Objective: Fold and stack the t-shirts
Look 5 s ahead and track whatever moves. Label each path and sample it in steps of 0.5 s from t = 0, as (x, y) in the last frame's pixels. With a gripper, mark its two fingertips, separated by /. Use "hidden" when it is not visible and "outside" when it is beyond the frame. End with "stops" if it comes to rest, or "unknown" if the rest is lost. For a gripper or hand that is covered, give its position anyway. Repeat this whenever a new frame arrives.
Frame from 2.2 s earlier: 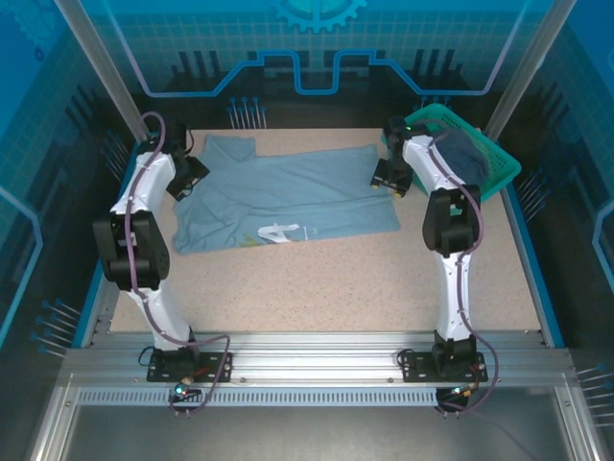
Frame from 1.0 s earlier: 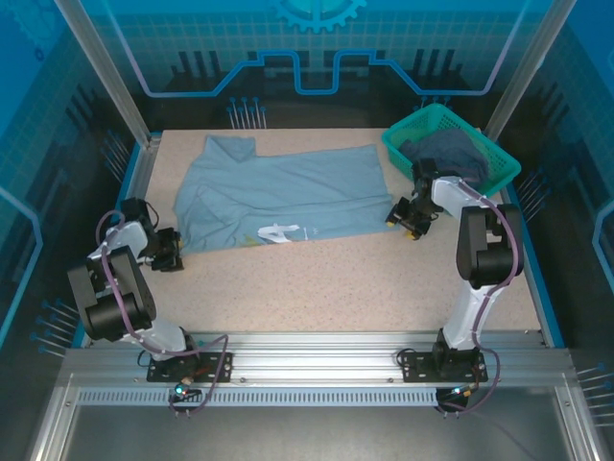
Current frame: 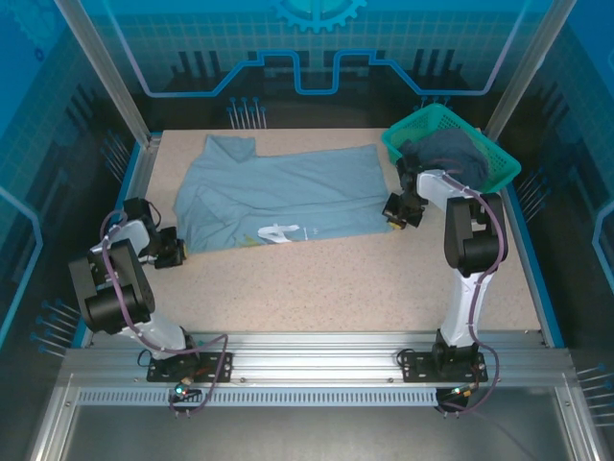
light blue t-shirt: (281, 195) (285, 201) (298, 216) (303, 231) (306, 240) stops
robot's left gripper: (184, 255)/(184, 254) (177, 256)/(177, 256) (184, 265)/(184, 264) (190, 285)/(190, 285) (188, 290)/(192, 279) (209, 271)/(216, 258) (247, 277)/(251, 267) (244, 270)/(249, 263) (242, 273)/(248, 262) (247, 261)/(247, 261) (261, 231)/(261, 230)
robot's right gripper: (393, 226)/(393, 226) (400, 233)/(400, 233) (415, 261)/(415, 261) (428, 283)/(428, 283) (422, 281)/(434, 286) (386, 246)/(405, 251) (347, 243)/(363, 247) (344, 243)/(360, 248) (341, 241)/(356, 246) (341, 241)/(356, 246) (346, 242)/(360, 247)

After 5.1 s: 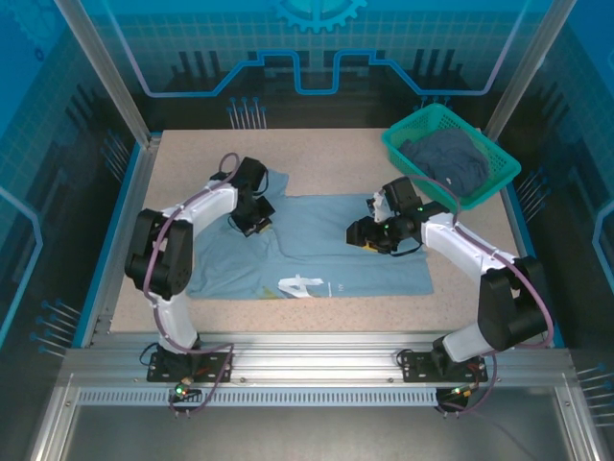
robot's left gripper: (265, 229)/(265, 228) (275, 232)/(276, 232) (273, 227)/(285, 223) (218, 259)/(223, 254) (202, 276)/(209, 268) (203, 261)/(204, 261) (183, 283)/(191, 275) (184, 298)/(191, 289) (175, 296)/(183, 287) (186, 303)/(193, 291) (191, 294)/(191, 294)
robot's right gripper: (347, 242)/(361, 247) (349, 243)/(363, 248) (350, 244)/(363, 249) (347, 242)/(361, 246) (360, 243)/(372, 249) (361, 249)/(374, 255) (366, 248)/(378, 255) (376, 255)/(389, 263) (381, 260)/(395, 268) stops

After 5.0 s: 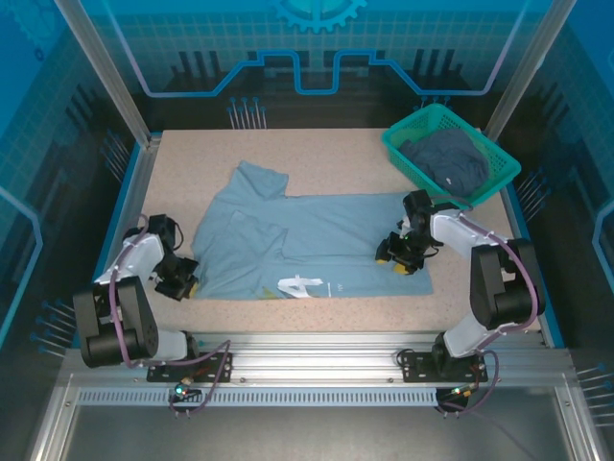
robot's left gripper: (191, 294)/(191, 294) (185, 289)/(185, 289) (175, 274)/(183, 265) (197, 253)/(206, 244) (202, 257)/(211, 250) (206, 256)/(208, 256) (203, 256)/(207, 254) (202, 260)/(209, 256) (206, 258)/(206, 257) (205, 203)/(210, 199) (218, 233)/(219, 230)
robot's right gripper: (379, 263)/(394, 270) (387, 270)/(401, 276) (393, 276)/(407, 281) (393, 276)/(407, 281) (393, 276)/(407, 281) (393, 276)/(407, 281) (393, 276)/(407, 281) (393, 276)/(407, 281) (393, 276)/(407, 281) (389, 260)/(407, 266) (370, 237)/(385, 242)

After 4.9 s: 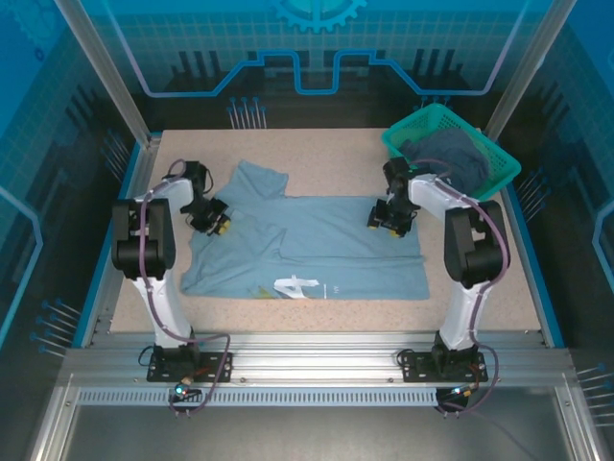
light blue t-shirt: (301, 240) (277, 249) (277, 249) (277, 249) (277, 249) (277, 249) (277, 249) (277, 248) (278, 245) stops
robot's left gripper: (223, 230)/(225, 228) (196, 240)/(199, 236) (225, 175)/(234, 163) (231, 160)/(240, 147) (230, 171)/(241, 159) (222, 170)/(237, 162) (222, 177)/(231, 170) (227, 178)/(228, 177) (226, 149)/(227, 149) (222, 164)/(223, 164) (216, 178)/(216, 177)
robot's right gripper: (373, 229)/(389, 234) (347, 251)/(364, 254) (373, 203)/(389, 208) (380, 207)/(389, 210) (385, 210)/(385, 210) (384, 212)/(384, 212) (383, 213)/(384, 213) (382, 213)/(382, 214) (384, 199)/(384, 199) (382, 199)/(382, 199) (385, 205)/(385, 205)

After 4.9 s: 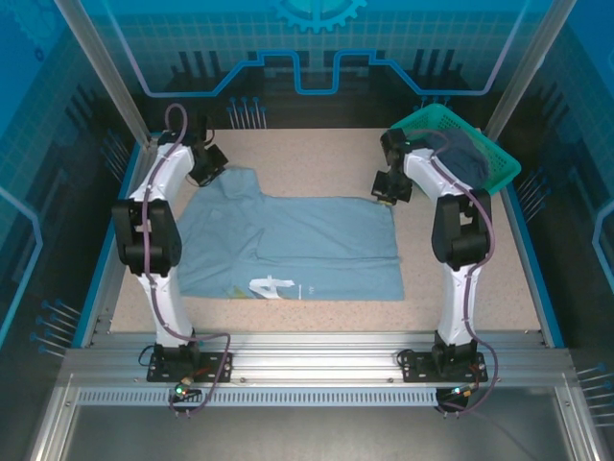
light blue t-shirt: (279, 242) (281, 250) (281, 256) (281, 261) stops
robot's left gripper: (217, 174)/(218, 174) (197, 193)/(198, 193) (178, 229)/(178, 229) (171, 246)/(172, 246) (171, 265)/(172, 265) (169, 267)/(169, 266) (176, 273)/(176, 272) (168, 236)/(176, 223) (189, 226)/(198, 217) (187, 225)/(195, 218) (194, 223)/(194, 222)
robot's right gripper: (384, 203)/(384, 203) (392, 216)/(392, 216) (397, 230)/(397, 230) (401, 240)/(401, 240) (402, 247)/(402, 247) (402, 248)/(402, 248) (401, 248)/(404, 249) (393, 235)/(399, 237) (364, 239)/(373, 242) stops

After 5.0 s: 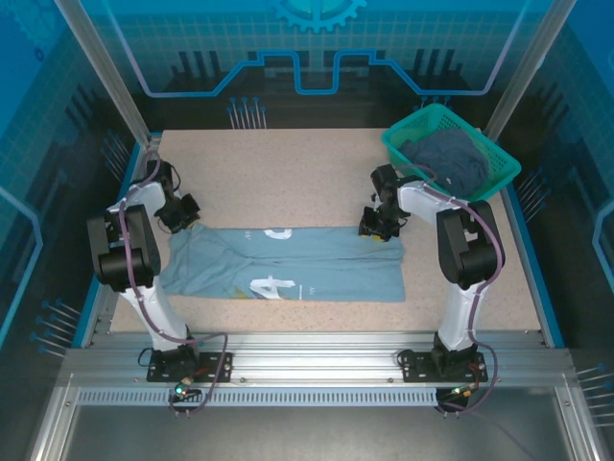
robot's left gripper: (194, 223)/(195, 222) (185, 229)/(185, 228) (177, 240)/(178, 240) (170, 251)/(177, 246) (165, 253)/(176, 244) (208, 253)/(216, 246) (209, 256)/(217, 248) (183, 284)/(190, 271) (184, 267)/(191, 260) (190, 262)/(193, 260) (189, 257)/(189, 257)
robot's right gripper: (364, 237)/(373, 239) (364, 237)/(373, 240) (365, 240)/(374, 242) (370, 242)/(378, 244) (388, 247)/(397, 250) (387, 269)/(391, 271) (391, 254)/(392, 255) (390, 247)/(392, 248) (362, 241)/(367, 242) stops

